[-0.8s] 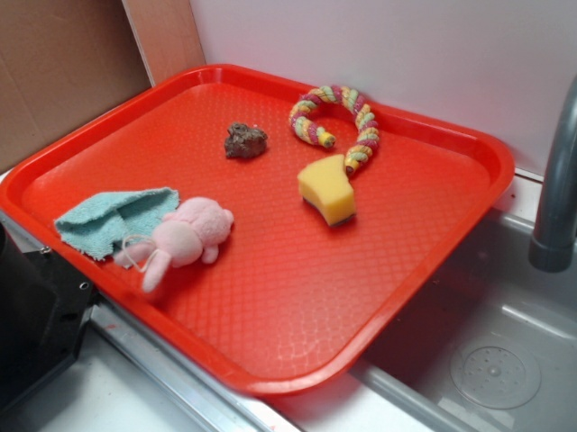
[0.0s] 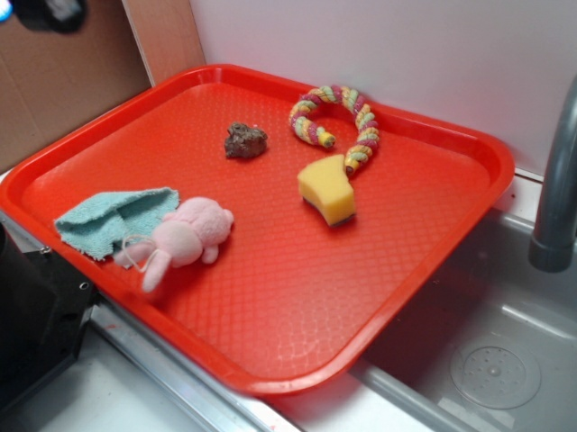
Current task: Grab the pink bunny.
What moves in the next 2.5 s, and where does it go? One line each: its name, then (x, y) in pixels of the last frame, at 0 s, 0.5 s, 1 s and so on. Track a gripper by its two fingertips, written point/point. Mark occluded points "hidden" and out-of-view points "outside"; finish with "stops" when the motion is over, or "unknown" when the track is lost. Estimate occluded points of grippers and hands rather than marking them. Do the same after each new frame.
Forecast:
pink plush bunny: (180, 239) (180, 239) (180, 240) (172, 205) (159, 145) (149, 97)
robot's right gripper: (6, 13)/(65, 16) (84, 119)/(156, 113) (149, 213)/(220, 218) (181, 255)/(235, 261) (161, 215)/(205, 221) (132, 88)/(175, 95)

